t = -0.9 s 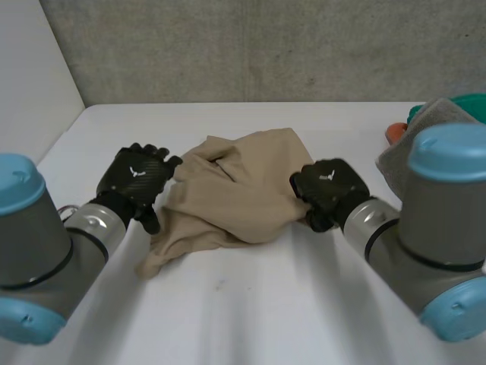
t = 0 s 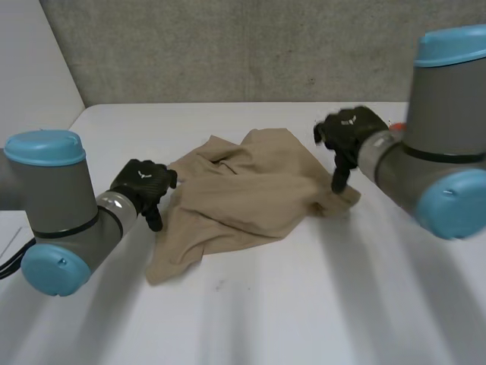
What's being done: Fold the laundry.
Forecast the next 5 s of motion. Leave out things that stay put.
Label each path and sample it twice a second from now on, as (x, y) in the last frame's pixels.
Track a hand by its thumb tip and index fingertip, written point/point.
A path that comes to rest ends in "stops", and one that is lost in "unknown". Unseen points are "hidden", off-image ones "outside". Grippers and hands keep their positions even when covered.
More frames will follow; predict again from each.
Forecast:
khaki shorts: (242, 195) (242, 195) (243, 194) (245, 195) (243, 182) (229, 175) (234, 138) (263, 151) (273, 160) (277, 165) (282, 169)
left robot hand: (156, 227)/(173, 183) (175, 230)/(190, 199) (179, 203)/(193, 181) (170, 189)/(180, 172) (175, 148)/(184, 132) (173, 141)/(182, 121) (143, 103)/(151, 79) (129, 97)/(134, 81) (146, 130)/(151, 114) (170, 169)/(176, 151) (193, 209)/(201, 189)
right robot hand: (337, 189)/(317, 141) (330, 237)/(311, 204) (330, 197)/(316, 169) (326, 176)/(314, 147) (318, 310)/(294, 240) (305, 233)/(293, 189) (330, 136)/(320, 115) (352, 105)/(339, 92) (344, 114)/(329, 101) (328, 128)/(313, 114) (313, 142)/(297, 127)

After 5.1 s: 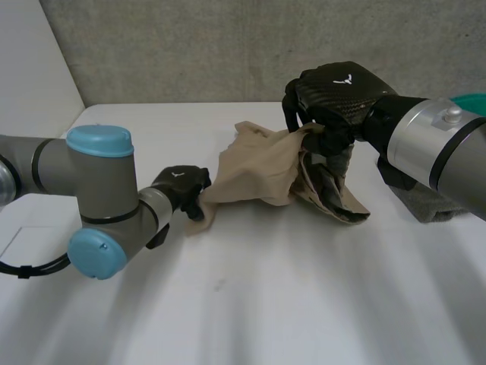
khaki shorts: (283, 170) (227, 123) (229, 93) (243, 104) (236, 191) (221, 218) (213, 208) (262, 249) (255, 257) (258, 252) (260, 247)
left robot hand: (198, 217)/(206, 196) (114, 70)/(115, 50) outside outside (154, 231)/(164, 213) (137, 267)/(152, 251) (130, 205)/(137, 191) (153, 289)/(163, 273) (158, 214)/(185, 175) (155, 255)/(183, 209) (152, 296)/(182, 242)
right robot hand: (310, 144)/(294, 130) (340, 92)/(325, 75) (343, 41)/(332, 19) outside (333, 252)/(311, 230) (360, 309)/(319, 265) (323, 247)/(310, 225) (399, 315)/(362, 287) (375, 297)/(350, 271) (375, 285)/(352, 258) (375, 273)/(354, 244)

